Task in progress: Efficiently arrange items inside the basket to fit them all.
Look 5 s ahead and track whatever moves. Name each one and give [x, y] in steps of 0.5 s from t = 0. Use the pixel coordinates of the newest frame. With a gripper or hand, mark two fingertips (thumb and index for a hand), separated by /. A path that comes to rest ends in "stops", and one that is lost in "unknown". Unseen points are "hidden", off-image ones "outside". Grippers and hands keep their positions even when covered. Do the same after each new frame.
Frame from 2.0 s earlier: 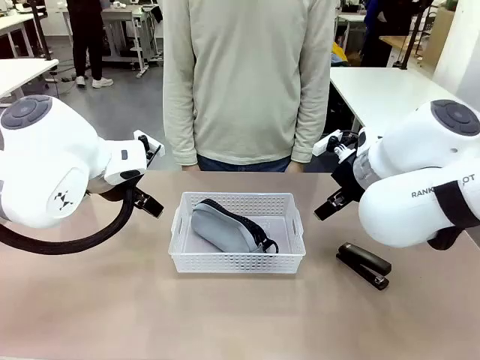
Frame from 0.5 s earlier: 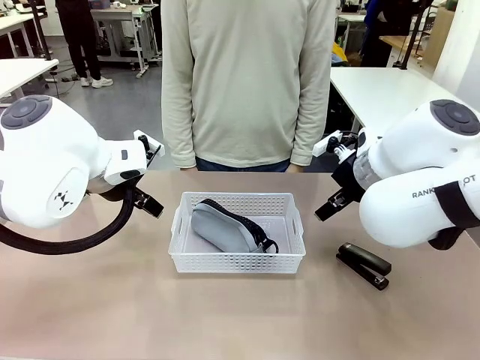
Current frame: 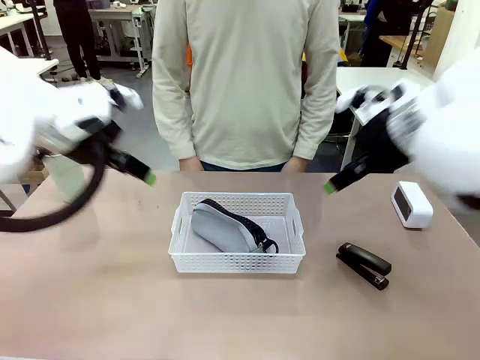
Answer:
gray zippered pouch: [230, 228] [230, 228] [240, 220] [261, 224] [273, 227] stops
hand on the left: [203, 173]/[197, 186] [211, 163]/[209, 178] [221, 187]/[219, 202] [246, 194]/[245, 207] [265, 178]/[259, 198] [213, 155]/[206, 162] [184, 173]/[179, 185] [179, 177]/[174, 190] [186, 177]/[181, 189] [197, 177]/[192, 189] [202, 177]/[196, 188]
hand on the right: [282, 173]/[286, 185] [265, 156]/[266, 168] [237, 200]/[255, 201] [257, 216]/[273, 217] [270, 195]/[286, 214] [272, 161]/[277, 169] [270, 171]/[274, 183] [270, 173]/[274, 185] [275, 173]/[279, 186] [283, 174]/[286, 186] [286, 174]/[290, 187]
robot's left gripper: [156, 187]/[131, 174] [35, 115]/[25, 127] outside outside outside stops
robot's right gripper: [348, 175]/[323, 191] [434, 139]/[425, 122] outside outside outside outside outside outside/[466, 168] outside/[438, 173] [450, 187]/[413, 183] [434, 201]/[401, 196]

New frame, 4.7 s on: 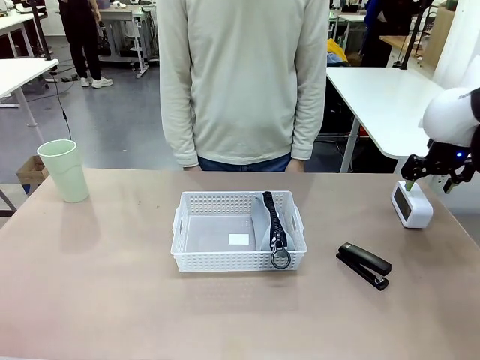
white digital clock: [412, 205] [412, 205] [412, 205] [412, 205] [409, 205] [412, 195] [435, 178] [445, 172] [417, 161] [298, 177] [227, 197]
robot's right gripper: [442, 192]/[407, 189] [429, 206]/[396, 201] [422, 211]/[390, 207] [416, 212]/[396, 209] [414, 211]/[396, 209] [415, 209]/[397, 207] [437, 169]/[416, 169] [455, 183]/[431, 184] [436, 169]/[413, 172] [289, 174]/[273, 182] [224, 208]/[210, 214]

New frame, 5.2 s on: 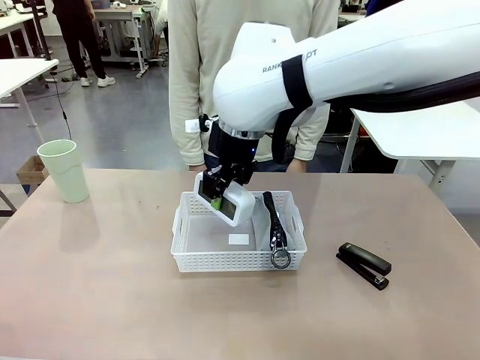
white digital clock: [224, 199] [221, 209] [221, 223] [221, 226] [221, 229] [221, 233] [226, 232] [233, 231] [239, 230] [245, 229] [252, 228]
hand on the left: [208, 176]/[202, 187] [208, 176]/[202, 187] [208, 176]/[202, 187] [207, 177]/[201, 188] [205, 177]/[199, 188] [204, 178]/[198, 189] [209, 182]/[205, 195] [216, 187]/[213, 202] [222, 192]/[222, 209] [229, 197]/[230, 216] [236, 202]/[238, 223]
hand on the right: [287, 174]/[291, 187] [287, 174]/[291, 187] [287, 174]/[291, 187] [287, 174]/[291, 187] [286, 175]/[290, 188] [286, 175]/[290, 188] [277, 178]/[282, 194] [266, 182]/[272, 202] [255, 186]/[263, 209] [244, 189]/[253, 217] [233, 193]/[243, 224]
robot's right gripper: [230, 201]/[214, 207] [227, 210]/[212, 217] [226, 223]/[211, 229] [226, 233]/[212, 240] [231, 229]/[210, 239] [236, 219]/[209, 231] [250, 143]/[225, 142] [339, 140]/[342, 114] [339, 140]/[342, 114] [339, 140]/[342, 114] [363, 168]/[373, 141]

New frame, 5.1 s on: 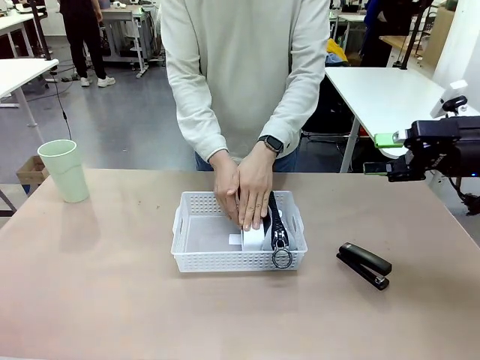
hand on the left: [237, 202]/[240, 224] [221, 146]/[220, 153] [187, 175]/[183, 187] [187, 177]/[182, 188] [186, 178]/[182, 190] [185, 179]/[181, 191] [205, 178]/[199, 189] stops
hand on the right: [231, 193]/[241, 226] [250, 137]/[246, 147] [275, 172]/[279, 184] [275, 172]/[279, 184] [275, 173]/[279, 185] [275, 173]/[278, 186] [291, 173]/[295, 186] stops
robot's right gripper: [364, 168]/[374, 140] [406, 168]/[419, 125] [420, 187]/[423, 149] [419, 187]/[423, 148] [419, 187]/[423, 148] [419, 187]/[423, 148] [419, 187]/[423, 148] [419, 191]/[420, 154] [373, 237]/[343, 232] [379, 225]/[345, 223] [390, 237]/[351, 233]

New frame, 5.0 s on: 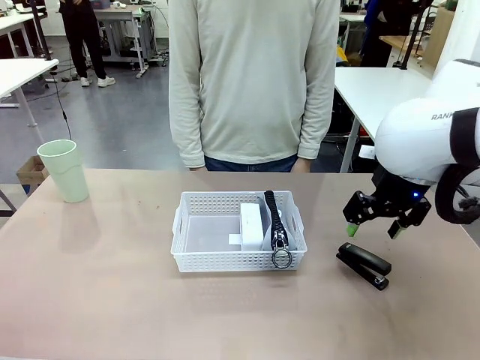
black stapler: [365, 265] [365, 265] [365, 265] [365, 265] [365, 265] [365, 265] [365, 265] [366, 265] [368, 264] [370, 252] [374, 224]
robot's right gripper: [390, 237]/[351, 233] [394, 255]/[355, 249] [390, 262]/[352, 259] [384, 267]/[355, 278] [381, 258]/[354, 270] [377, 257]/[351, 269] [378, 262]/[353, 276] [367, 266]/[361, 270] [370, 264]/[360, 269] [371, 260]/[360, 264] [371, 213]/[356, 213]

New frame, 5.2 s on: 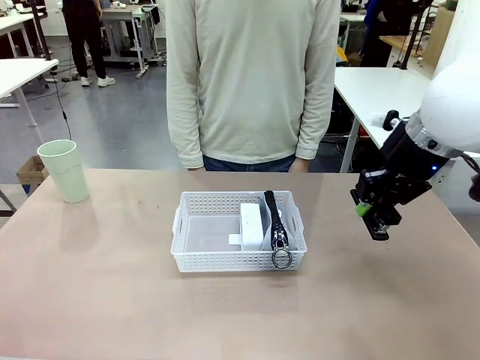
black stapler: [376, 211] [318, 207] [261, 203] [225, 212] [211, 224] [211, 231] [213, 232] stops
hand on the left: [205, 178]/[199, 189] [204, 178]/[198, 189] [203, 178]/[197, 190] [205, 178]/[199, 189] outside outside outside outside [210, 178]/[205, 191] [208, 199]/[204, 214] [208, 212]/[203, 228]
hand on the right: [289, 173]/[293, 186] [290, 173]/[294, 186] [291, 173]/[295, 186] [292, 173]/[296, 186] outside outside outside outside [279, 177]/[284, 193] [235, 189]/[241, 212] [208, 196]/[215, 223]
robot's right gripper: [373, 213]/[359, 212] [369, 215]/[355, 214] [273, 198]/[260, 202] [227, 210]/[215, 216] [217, 222]/[206, 229] [219, 225]/[205, 234] [223, 222]/[203, 235] [229, 200]/[202, 217] [283, 160]/[252, 167] [398, 177]/[389, 160] outside

